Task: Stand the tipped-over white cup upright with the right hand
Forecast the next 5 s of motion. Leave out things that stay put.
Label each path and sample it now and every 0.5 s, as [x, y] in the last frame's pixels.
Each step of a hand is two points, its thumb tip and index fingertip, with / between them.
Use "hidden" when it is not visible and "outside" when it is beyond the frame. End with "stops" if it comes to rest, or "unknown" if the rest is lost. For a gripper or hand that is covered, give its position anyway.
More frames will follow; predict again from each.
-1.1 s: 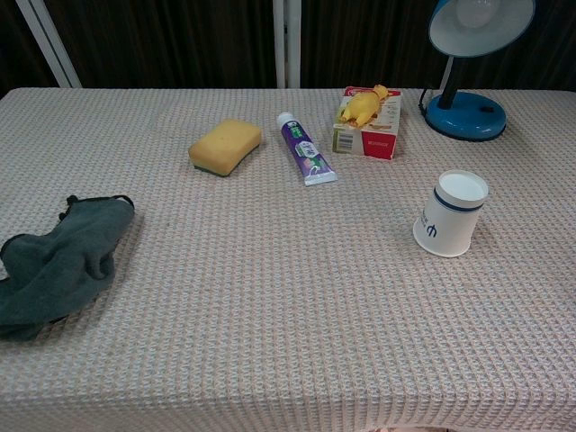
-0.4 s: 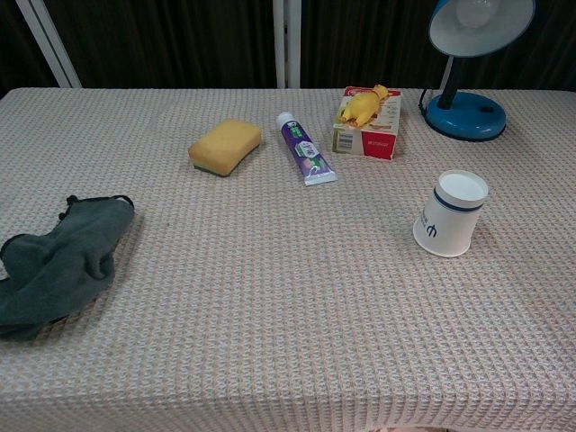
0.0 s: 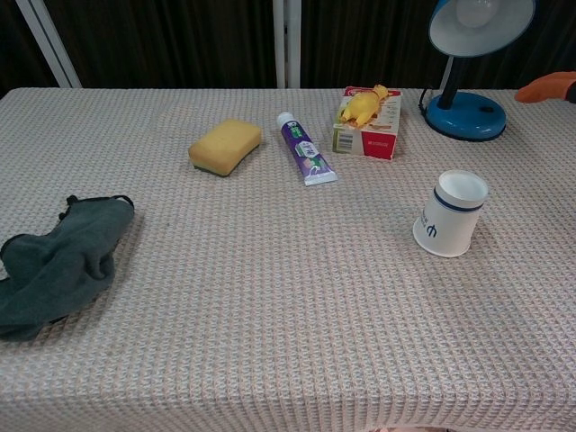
white paper cup: [450, 214] [450, 214] [450, 214] [447, 208] [434, 199] [425, 202] [436, 234] [441, 234] stops
robot hand with orange fingertips: [574, 203]/[516, 97] [501, 222]/[426, 130] [483, 224]/[416, 134] [472, 214]/[421, 117] [457, 210]/[428, 128] [444, 218]/[438, 158] [463, 246]/[451, 170] [494, 237]/[464, 132] [477, 253]/[411, 155] [444, 270]/[382, 186] [440, 262]/[390, 176]

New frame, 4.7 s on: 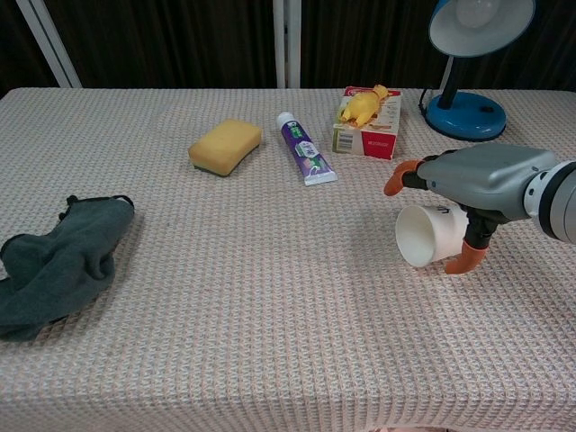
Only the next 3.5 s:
white paper cup: [442, 235] [444, 234] [427, 189] [418, 201] [414, 214] [418, 217] stops
robot hand with orange fingertips: [445, 270]/[387, 193] [437, 258]/[392, 167] [421, 211]/[402, 119] [415, 211]/[403, 139] [413, 222]/[401, 161] [442, 238]/[422, 149] [493, 234]/[472, 112] outside

